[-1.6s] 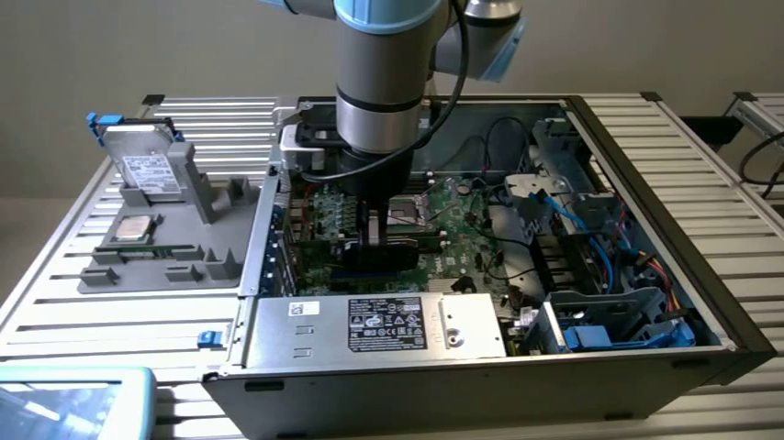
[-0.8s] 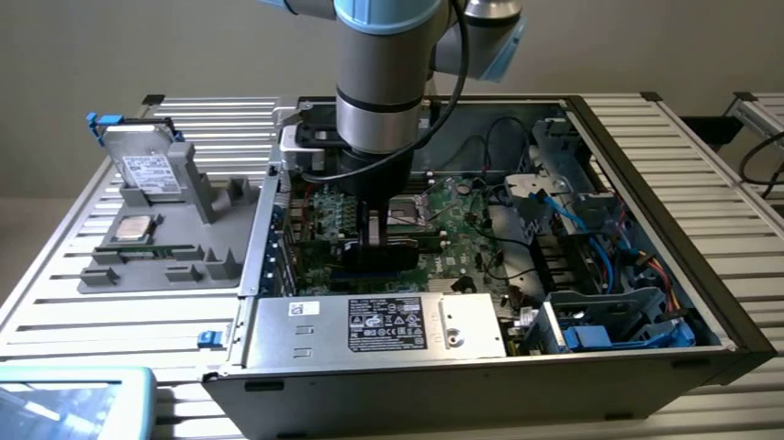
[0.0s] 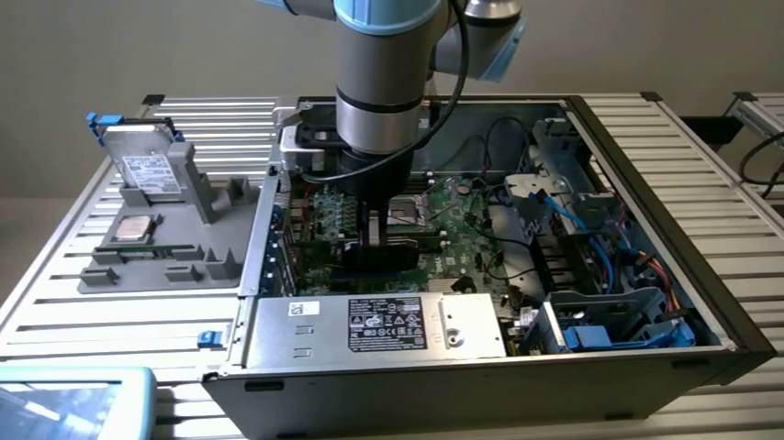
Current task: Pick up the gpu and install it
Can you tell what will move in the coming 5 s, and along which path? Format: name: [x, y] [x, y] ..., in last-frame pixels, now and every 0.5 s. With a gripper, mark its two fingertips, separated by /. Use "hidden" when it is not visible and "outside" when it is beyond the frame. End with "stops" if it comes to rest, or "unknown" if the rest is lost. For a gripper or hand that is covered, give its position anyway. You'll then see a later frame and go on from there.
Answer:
gripper: [366, 249]/[367, 260] [366, 249]/[367, 261] [366, 250]/[367, 261] [366, 250]/[367, 262] [366, 251]/[367, 262] [366, 252]/[367, 263] [366, 252]/[367, 263] [366, 252]/[367, 263] [367, 247]/[368, 267] [367, 237]/[369, 257] [367, 225]/[368, 245]

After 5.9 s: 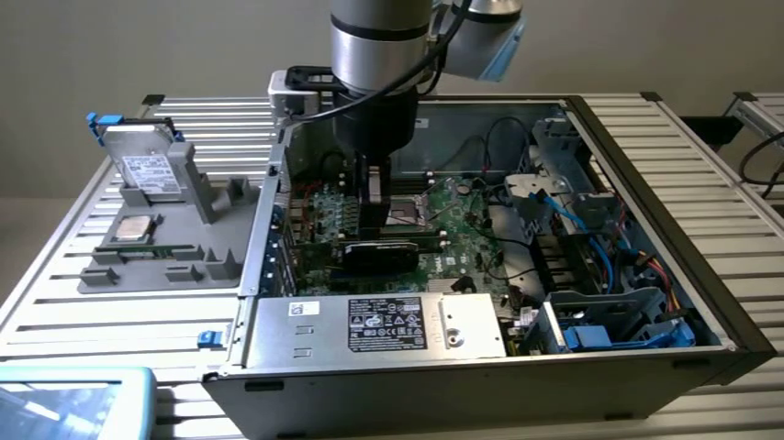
gripper: [367, 215]/[368, 235] [367, 214]/[368, 234] [367, 216]/[368, 231] [367, 222]/[367, 225] [357, 224]/[357, 225] [353, 227]/[353, 229] [350, 232]/[350, 233] [349, 235]/[349, 237] [348, 239]/[349, 240] [349, 239]/[349, 240] [359, 232]/[359, 234]

